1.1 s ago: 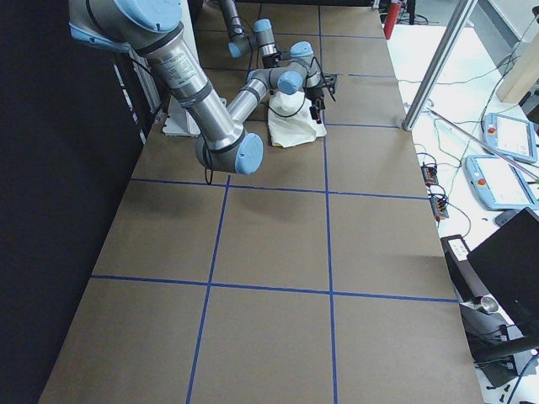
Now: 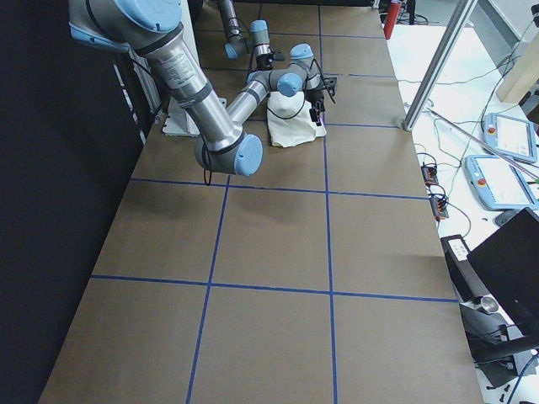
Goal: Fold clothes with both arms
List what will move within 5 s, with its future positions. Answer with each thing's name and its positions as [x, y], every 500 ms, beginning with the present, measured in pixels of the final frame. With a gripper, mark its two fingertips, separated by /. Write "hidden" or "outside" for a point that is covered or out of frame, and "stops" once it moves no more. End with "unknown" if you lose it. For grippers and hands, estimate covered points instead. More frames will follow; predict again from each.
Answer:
robot's left gripper: [272, 98]/[269, 98] [265, 98]/[262, 98] [263, 100]/[260, 100] [264, 96]/[260, 95] [268, 93]/[261, 91] [264, 93]/[260, 91] [267, 97]/[265, 96] [269, 102]/[267, 101] [268, 99]/[266, 97] [282, 82]/[280, 82] [308, 52]/[303, 58]
robot's right gripper: [323, 112]/[319, 126] [323, 112]/[319, 126] [323, 112]/[319, 126] [323, 112]/[319, 125] [323, 112]/[319, 125] [323, 111]/[319, 124] [323, 111]/[319, 125] [323, 111]/[319, 125] [323, 111]/[320, 124] [328, 115]/[326, 129] [336, 135]/[340, 151]

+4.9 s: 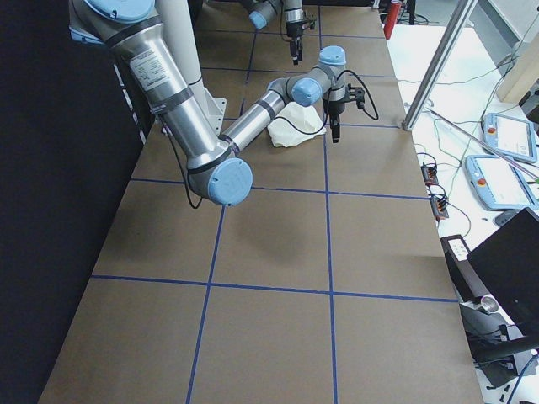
robot's left gripper: [300, 62]/[296, 66] [327, 21]/[319, 30] outside outside outside stops
robot's right gripper: [333, 126]/[335, 142] [336, 181]/[345, 201] [303, 245]/[307, 274] [280, 272]/[279, 304] [278, 275]/[275, 307] stops

